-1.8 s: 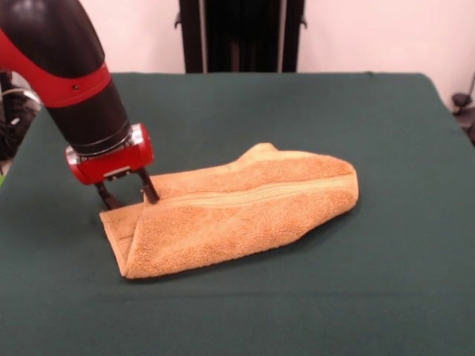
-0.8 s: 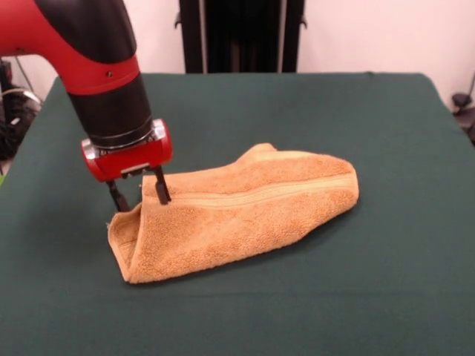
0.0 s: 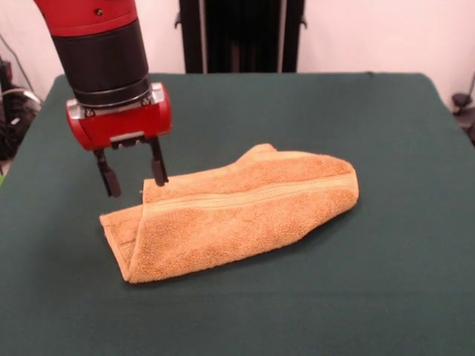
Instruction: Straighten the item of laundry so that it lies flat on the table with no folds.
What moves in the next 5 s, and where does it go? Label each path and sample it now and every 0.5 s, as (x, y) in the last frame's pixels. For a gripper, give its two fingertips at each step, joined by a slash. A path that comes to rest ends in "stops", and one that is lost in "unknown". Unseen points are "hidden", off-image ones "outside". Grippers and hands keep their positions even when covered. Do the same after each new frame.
gripper: (162, 186)/(128, 194) (160, 187)/(126, 195) (165, 197)/(134, 205) (184, 208)/(156, 216) (181, 211)/(152, 219) (175, 219)/(146, 227) stops

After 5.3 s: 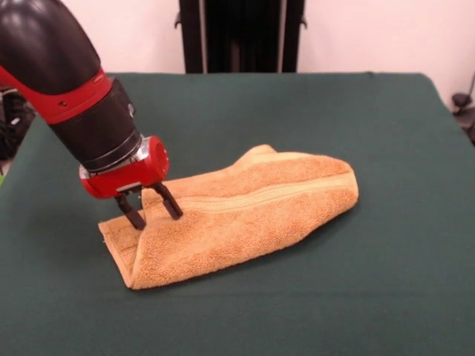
orange towel: (227, 216) (234, 215) (241, 215) (253, 214) (266, 212) (275, 206) (275, 206) (271, 209) (266, 213) (270, 211) (279, 210)
gripper: (177, 219)/(151, 227) (187, 220)/(161, 228) (195, 222)/(169, 230) (204, 221)/(178, 230) (252, 203)/(229, 214) (274, 189)/(260, 197) (278, 191)/(278, 191) (250, 204)/(250, 204) (228, 220)/(228, 220) (233, 216)/(233, 216) (282, 222)/(281, 222)

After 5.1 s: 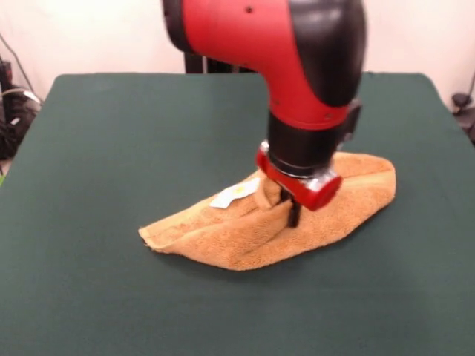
orange towel: (282, 209) (295, 208) (309, 200) (338, 182) (354, 182) (363, 182) (368, 184) (376, 187) (381, 189) (386, 224) (393, 237)
gripper: (290, 224)/(290, 224) (309, 224)/(309, 224) (318, 207)/(318, 207) (357, 181)/(357, 181) (393, 181)/(393, 181) (413, 177)/(413, 177) (429, 179)/(429, 179) (452, 177)/(452, 176) outside/(474, 161) outside/(472, 142) outside/(465, 127)

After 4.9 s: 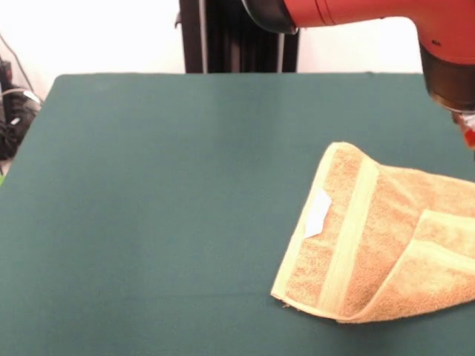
gripper: outside/(465, 127) outside (395, 160)/(380, 130) (279, 167)/(265, 139) (268, 172)/(254, 144) (307, 168)/(292, 142) (313, 168)/(298, 143) (316, 190)/(301, 166) (345, 205)/(330, 182) (389, 208)/(373, 185) (378, 210)/(362, 188)

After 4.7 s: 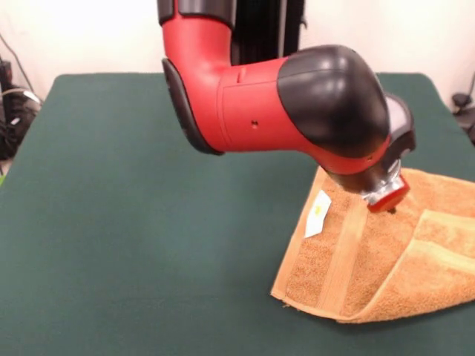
orange towel: (393, 237) (393, 236) (388, 235) (374, 235) (352, 233) (335, 232) (327, 230) stops
gripper: (389, 209)/(373, 187) (377, 211)/(360, 189) (373, 211)/(354, 189) (348, 211)/(330, 189) (324, 211)/(306, 189) (302, 210)/(284, 188) (248, 190)/(233, 168) (195, 157)/(183, 135) (191, 133)/(177, 111) (226, 149)/(209, 127) (250, 174)/(230, 153)

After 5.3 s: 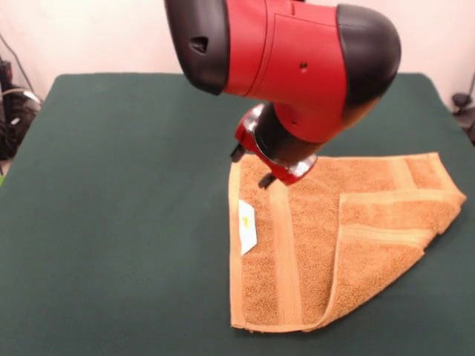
orange towel: (326, 230) (326, 230) (326, 230) (326, 230) (325, 229) (318, 227) (304, 223) (289, 216) (276, 210) (263, 203) (254, 200)
gripper: (260, 186)/(240, 166) (276, 204)/(256, 186) (276, 205)/(256, 187) (274, 204)/(254, 185) (269, 202)/(250, 182) (258, 200)/(240, 179) (245, 195)/(227, 174) (231, 187)/(215, 166) (224, 180)/(208, 160) (210, 173)/(194, 153) (189, 165)/(173, 145)

